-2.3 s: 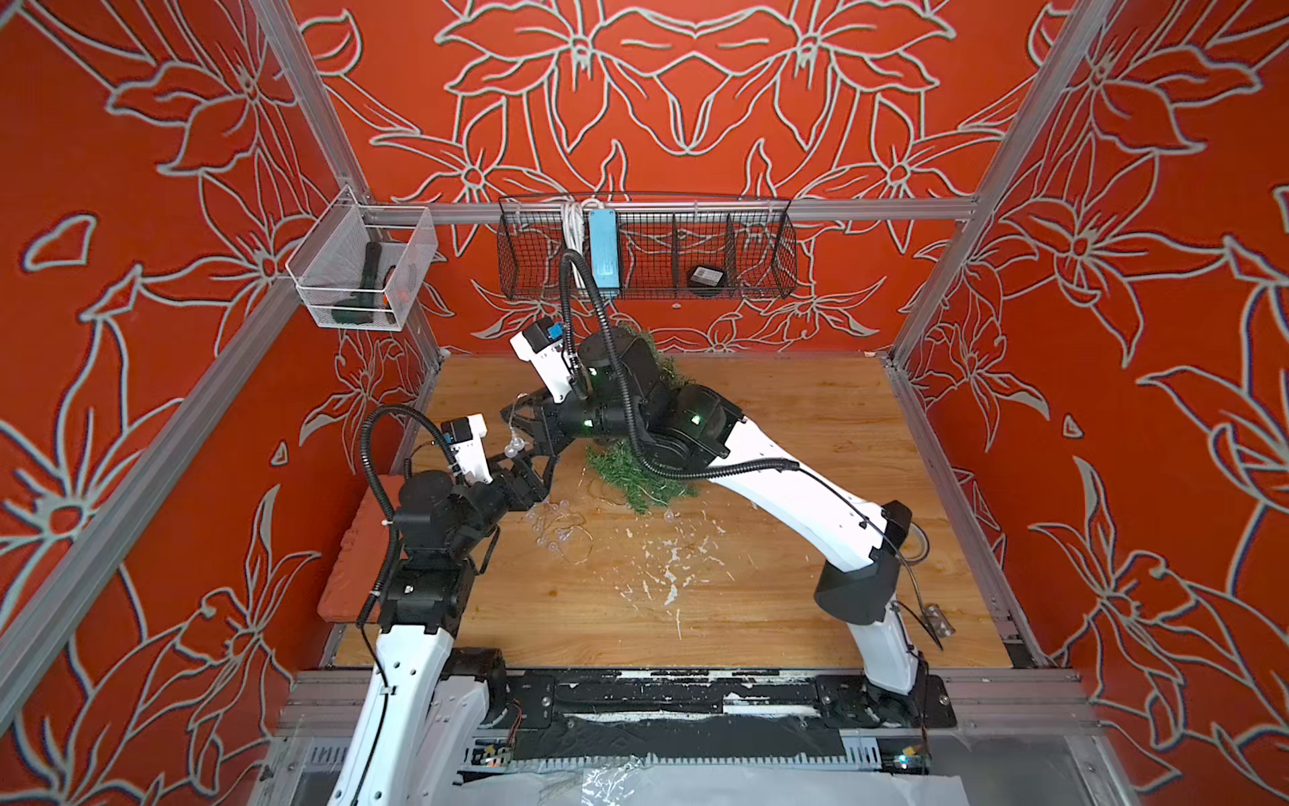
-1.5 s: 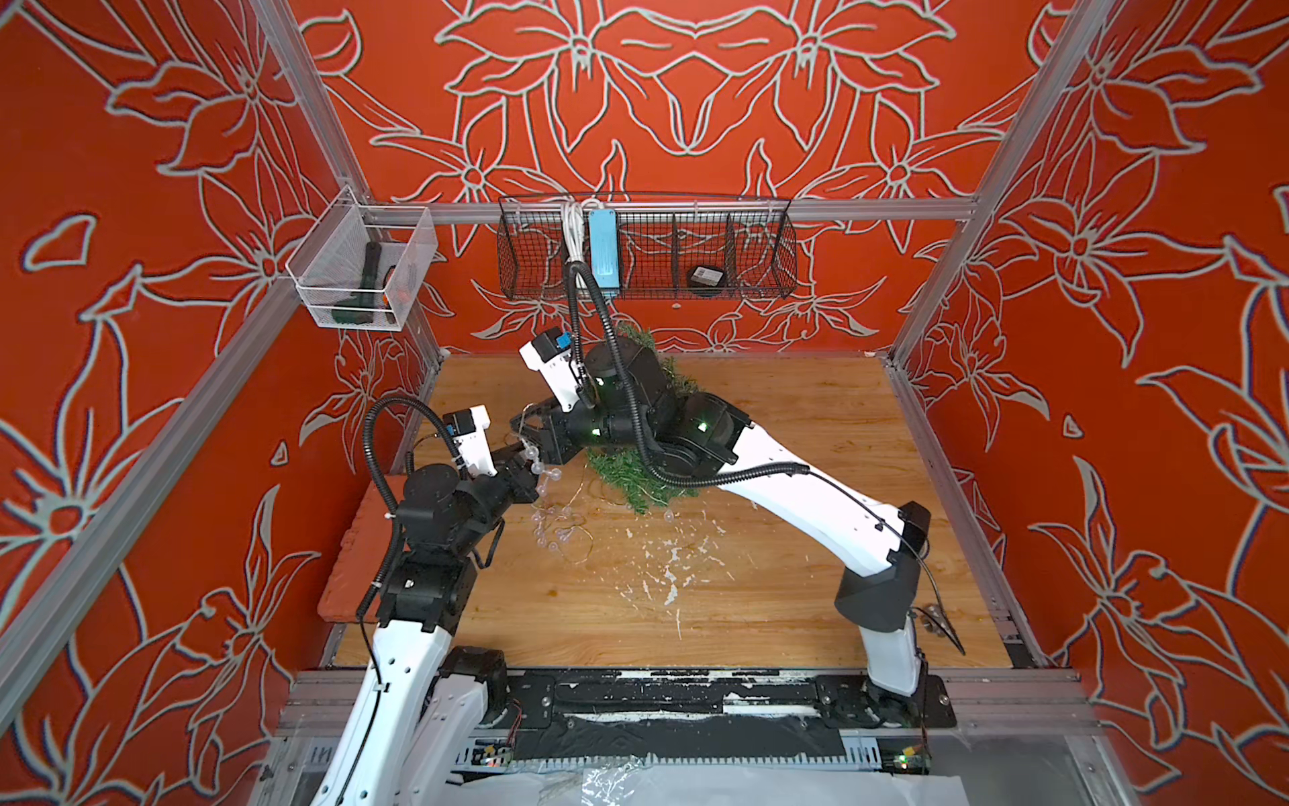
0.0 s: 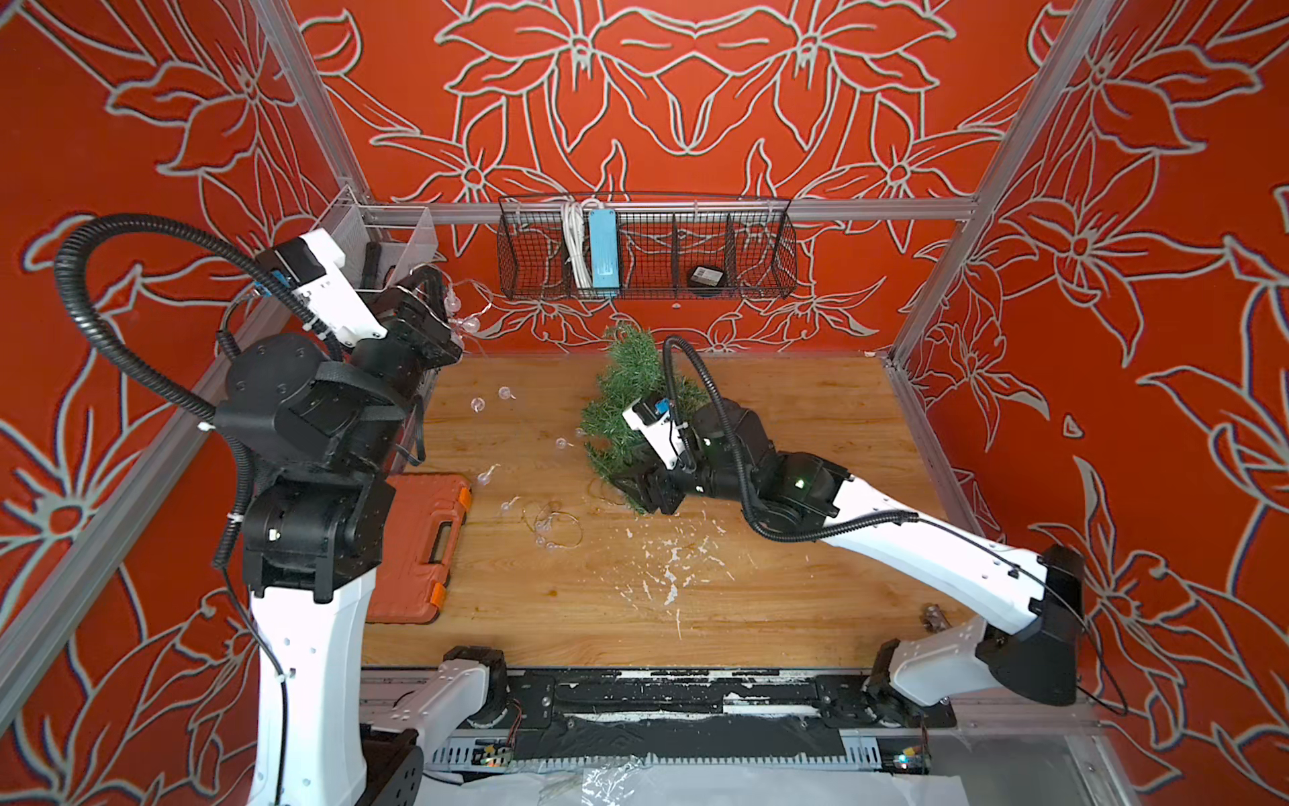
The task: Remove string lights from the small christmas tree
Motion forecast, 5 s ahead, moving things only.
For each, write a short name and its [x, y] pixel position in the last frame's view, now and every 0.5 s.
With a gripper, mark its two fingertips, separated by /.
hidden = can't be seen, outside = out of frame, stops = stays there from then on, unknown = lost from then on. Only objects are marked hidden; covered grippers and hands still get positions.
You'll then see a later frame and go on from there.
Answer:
clear bulb string lights: [516, 419] [512, 422] [516, 429] [537, 422] [574, 399] [612, 387] [620, 379] [624, 395] [632, 382] stops
robot's left gripper: [437, 268]/[439, 268] [440, 265]/[442, 264] [437, 263]/[438, 263] [462, 259]/[463, 258] [506, 248]/[507, 248] [530, 252]/[531, 251] [525, 244]/[526, 244] [535, 264]/[536, 264] stops
robot's right gripper: [609, 480]/[631, 454] [594, 508]/[615, 470] [590, 488]/[593, 483] [662, 478]/[663, 477] [746, 406]/[747, 405] [783, 334]/[784, 334] [797, 309]/[798, 308] [817, 375]/[818, 375] [875, 313]/[877, 313] [885, 320]/[886, 320] [871, 352]/[872, 352]

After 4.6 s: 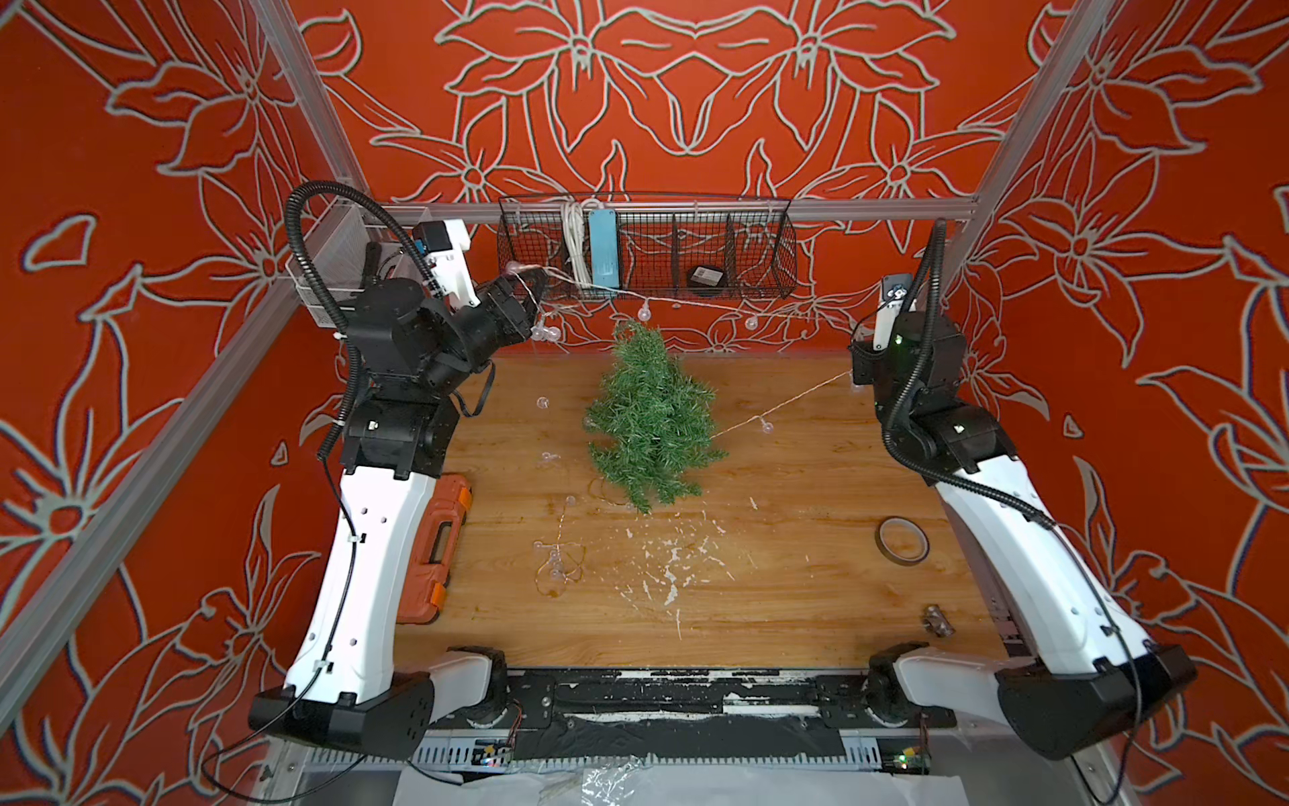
clear bulb string lights: [637, 375] [633, 384] [627, 405] [620, 424] [615, 434] [611, 440] [605, 443] stops
robot's right gripper: [888, 327]/[890, 326] [873, 337]/[874, 337] [862, 327]/[863, 327] [799, 420]/[801, 420] [814, 444]/[815, 444] [789, 468]/[797, 469] [759, 467]/[782, 462] [692, 500]/[709, 486] [679, 483]/[696, 470] [680, 474]/[683, 472] [694, 474]/[695, 473]

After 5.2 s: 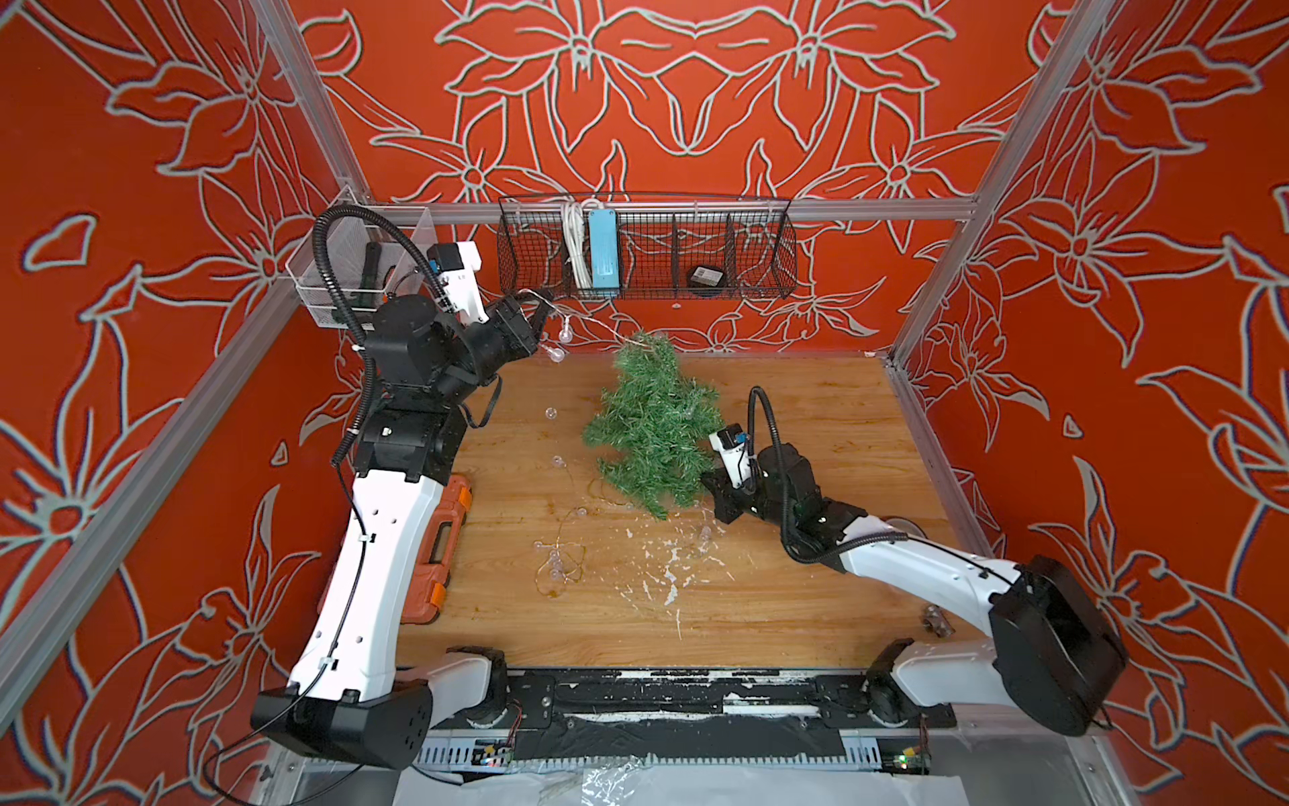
clear bulb string lights: [600, 443] [600, 443] [600, 443] [601, 439] [605, 434] [606, 404] [591, 376] [567, 364] [542, 357] [529, 343] [531, 351]
robot's left gripper: [549, 293]/[550, 293] [548, 293]/[550, 292] [545, 280]/[546, 280] [546, 281]/[548, 280] [549, 282]/[550, 281] [549, 280]/[550, 280] [530, 268]/[531, 267] [481, 200]/[482, 199] [434, 229]/[435, 228] [395, 117]/[395, 116] [481, 236]/[481, 235]
robot's right gripper: [700, 476]/[701, 476] [687, 474]/[697, 468] [694, 484]/[700, 480] [698, 475]/[699, 474] [725, 463]/[726, 462] [752, 385]/[753, 384] [727, 314]/[727, 314] [703, 260]/[704, 260] [642, 284]/[642, 284] [644, 254]/[645, 253] [632, 254]/[633, 254]

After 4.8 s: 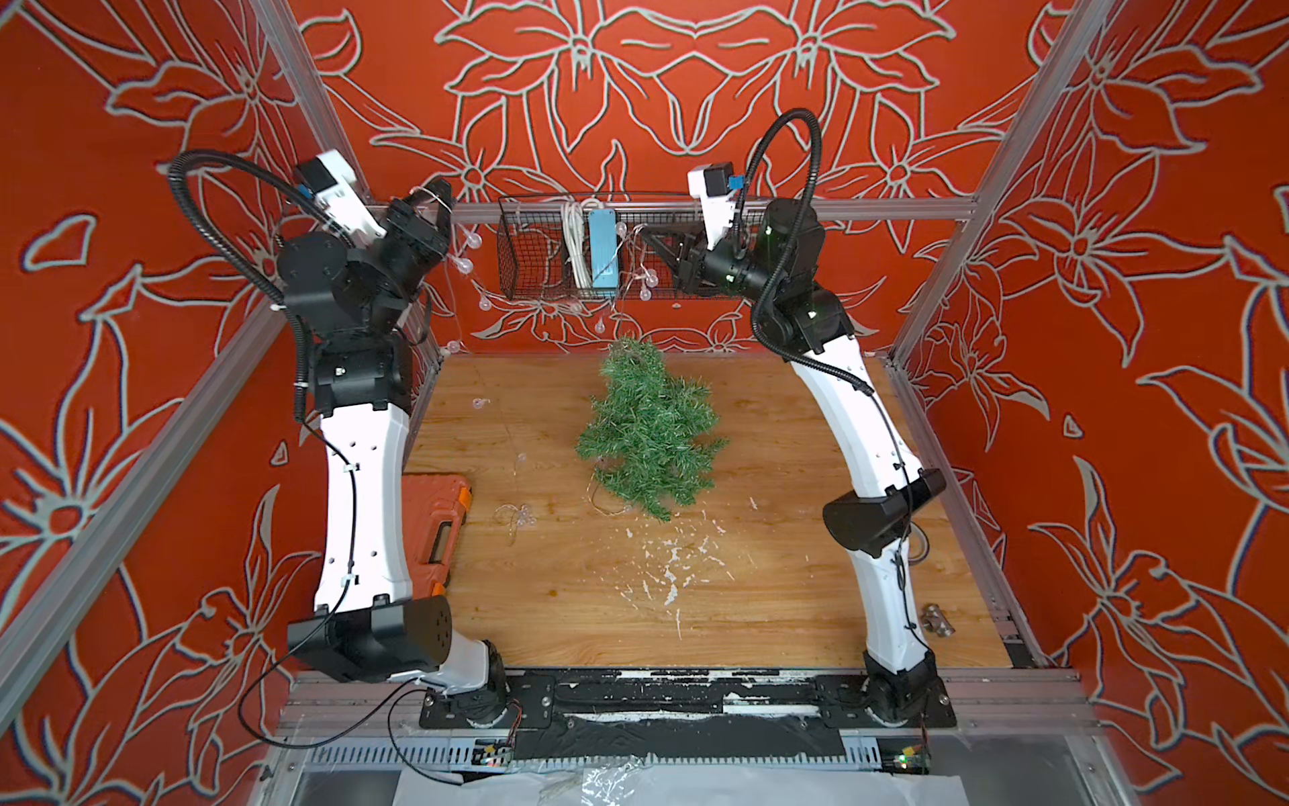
clear bulb string lights: [522, 332] [550, 388] [562, 412] [564, 422] [564, 424] [557, 424] [525, 431] [496, 456] [522, 494] [561, 526] [560, 526]
robot's left gripper: [444, 183]/[445, 182] [540, 302]/[543, 299] [569, 318]/[584, 315] [577, 326]/[594, 325] [577, 324]/[587, 323] [570, 320]/[575, 319] [478, 321]/[484, 318] [414, 340]/[421, 335] [500, 401]/[505, 397] [542, 502]/[557, 490] [500, 477]/[541, 447]
robot's right gripper: [644, 232]/[645, 231] [610, 282]/[611, 282] [587, 296]/[587, 296] [575, 305]/[575, 305] [562, 312]/[563, 311] [565, 316]/[571, 311] [613, 276]/[636, 261] [688, 328]/[716, 314] [719, 374]/[745, 362] [736, 391]/[763, 380] [742, 407]/[792, 398]

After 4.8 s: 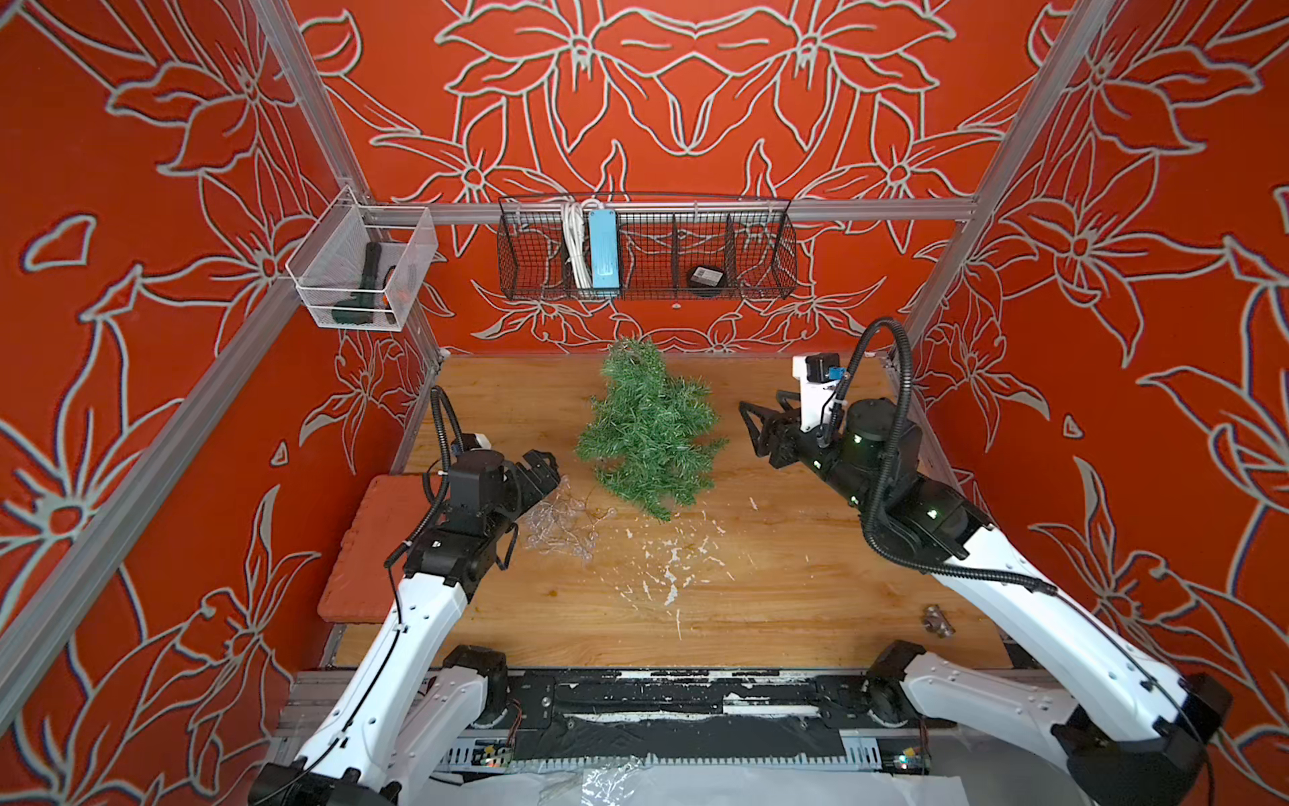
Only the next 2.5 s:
robot's left gripper: [513, 487]/[551, 457] [472, 449]/[522, 426] [477, 485]/[526, 473] [494, 491]/[543, 485] stops
robot's right gripper: [741, 404]/[775, 395] [764, 425]/[817, 425] [781, 426]/[834, 430] [786, 437]/[840, 441] [828, 462]/[883, 466] [825, 476]/[875, 477]

